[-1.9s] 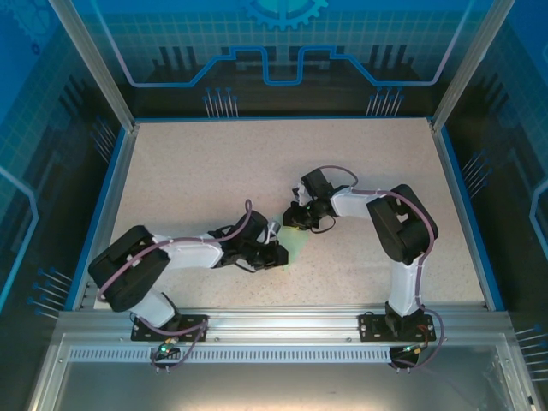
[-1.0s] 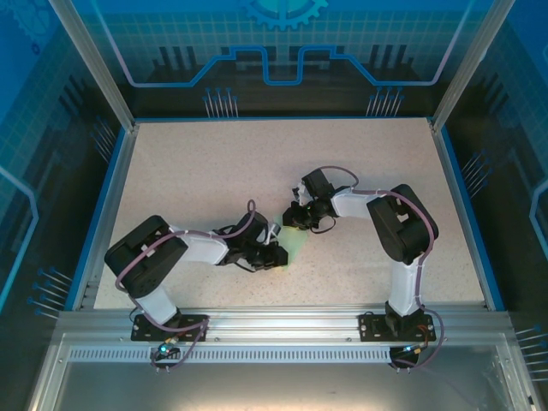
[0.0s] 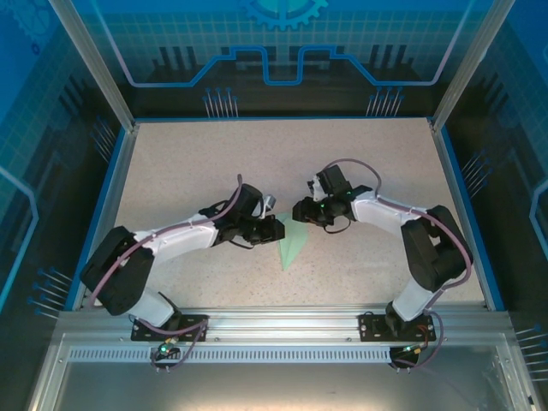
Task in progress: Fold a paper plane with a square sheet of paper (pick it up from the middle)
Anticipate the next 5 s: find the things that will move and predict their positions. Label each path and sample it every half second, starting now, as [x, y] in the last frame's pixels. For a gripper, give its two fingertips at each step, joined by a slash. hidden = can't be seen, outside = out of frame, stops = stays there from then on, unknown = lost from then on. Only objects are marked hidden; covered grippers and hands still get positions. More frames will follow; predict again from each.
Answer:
robot's left gripper: [282, 236]/[285, 236] [286, 239]/[289, 238] [283, 246]/[285, 246] [283, 247]/[284, 247] [280, 246]/[282, 245] [277, 242]/[280, 241] [274, 243]/[276, 242] [274, 243]/[276, 242] [275, 243]/[277, 242] [275, 243]/[277, 242] [266, 237]/[271, 235]
robot's right gripper: [294, 218]/[304, 220] [301, 236]/[312, 239] [298, 237]/[309, 241] [298, 238]/[310, 243] [297, 237]/[309, 242] [296, 236]/[308, 241] [296, 235]/[308, 240] [292, 234]/[303, 239] [282, 236]/[292, 241] [283, 237]/[287, 239] [290, 229]/[291, 229]

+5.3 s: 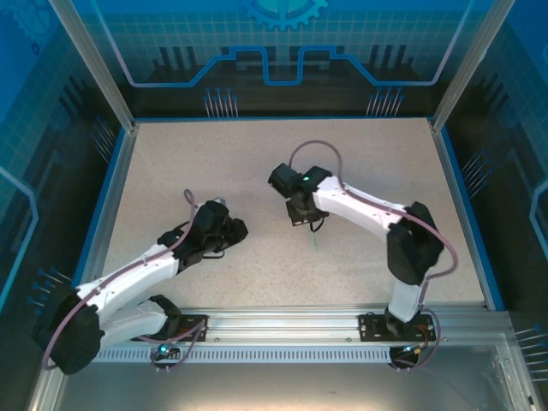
light green folded paper: [311, 221] [294, 236] [284, 245] [284, 244] [285, 243] [285, 243] [285, 243] [287, 242] [289, 241] stops
robot's left gripper: [237, 232]/[244, 228] [209, 239]/[218, 233] [226, 241]/[236, 236] [252, 251]/[262, 248] [256, 253]/[268, 248] [263, 258]/[275, 251] [267, 257]/[276, 251] [275, 253]/[282, 248] [282, 246]/[283, 245] [285, 242]/[285, 241] [285, 242]/[285, 242]
robot's right gripper: [308, 217]/[310, 216] [278, 251]/[288, 245] [284, 240]/[291, 239] [290, 248]/[292, 248] [296, 250]/[297, 250] [295, 249]/[297, 249] [295, 249]/[297, 249] [296, 249]/[297, 249] [296, 248]/[300, 249] [304, 248]/[315, 243] [290, 265]/[298, 256]

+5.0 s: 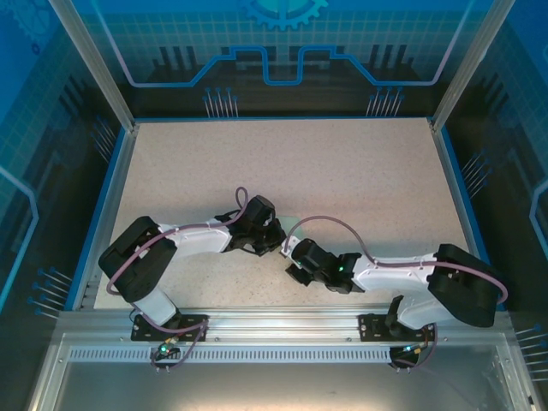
robot's left gripper: [285, 242]/[285, 242] [284, 241]/[284, 241] [283, 241]/[284, 240] [271, 236]/[281, 229] [276, 235]/[285, 229] [286, 234]/[295, 230] [287, 233]/[297, 228] [291, 234]/[300, 230] [293, 235]/[302, 231] [292, 230]/[302, 225] [293, 230]/[304, 226]
robot's right gripper: [291, 266]/[298, 256] [292, 259]/[297, 253] [294, 255]/[294, 255] [292, 248]/[292, 248] [293, 247]/[293, 247] [295, 248]/[295, 248] [294, 245]/[295, 245] [295, 244]/[295, 244] [296, 245]/[296, 245] stops

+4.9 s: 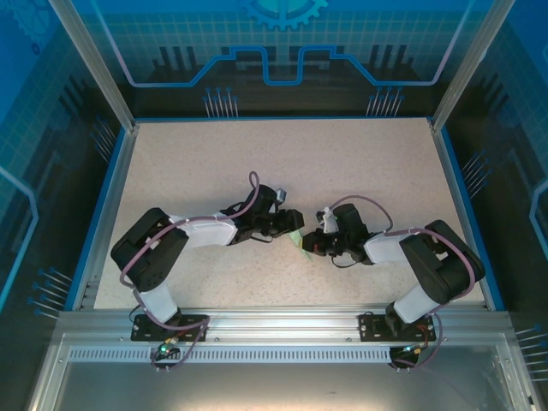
robot's right gripper: [300, 245]/[300, 245] [300, 245]/[301, 245] [301, 245]/[306, 246] [301, 241]/[310, 242] [299, 245]/[308, 244] [302, 244]/[308, 244] [303, 244]/[307, 244] [301, 244]/[308, 244] [304, 247]/[310, 247] [308, 250]/[311, 250] [312, 248]/[316, 248]

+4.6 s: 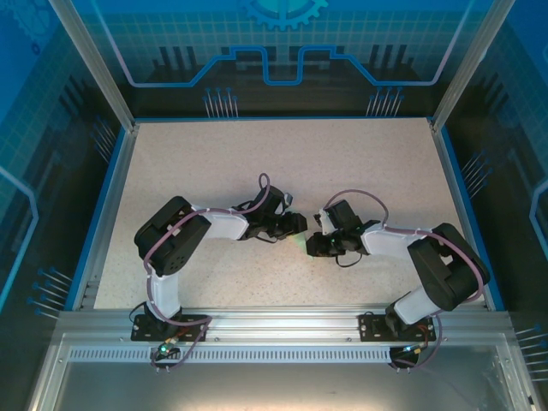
robot's left gripper: [297, 232]/[306, 228] [298, 232]/[306, 228] [298, 231]/[307, 228] [298, 231]/[307, 228] [299, 231]/[307, 228] [301, 232]/[309, 229] [301, 232]/[309, 229] [301, 232]/[309, 229] [301, 232]/[309, 229] [300, 228]/[311, 224] [295, 218]/[304, 214]
robot's right gripper: [308, 251]/[312, 251] [309, 245]/[311, 245] [299, 244]/[299, 244] [303, 248]/[304, 248] [305, 251]/[306, 252] [309, 257]/[311, 257] [317, 266]/[320, 267] [300, 244]/[302, 245] [303, 251]/[303, 251] stops

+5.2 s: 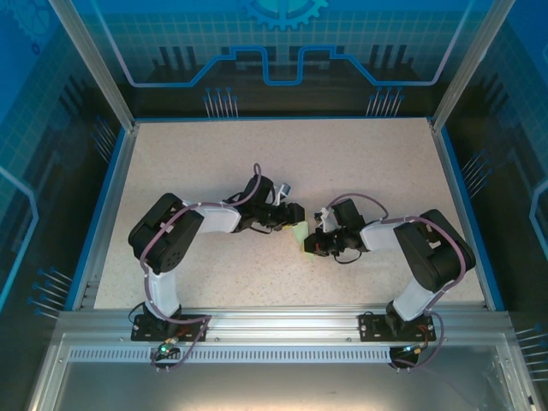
robot's left gripper: [297, 223]/[306, 219] [298, 226]/[308, 222] [289, 210]/[298, 206] [278, 201]/[287, 196] [274, 196]/[284, 192] [277, 224]/[291, 219] [286, 231]/[300, 226] [285, 233]/[289, 232] [281, 238]/[282, 238] [281, 239]/[281, 238] [264, 232]/[276, 228]
robot's right gripper: [303, 250]/[303, 251] [303, 251]/[303, 251] [303, 251]/[303, 251] [303, 251]/[303, 251] [303, 251]/[305, 252] [313, 231]/[323, 232] [307, 240]/[317, 241] [301, 241]/[311, 241] [295, 242]/[306, 240] [296, 248]/[303, 246] [304, 237]/[304, 237]

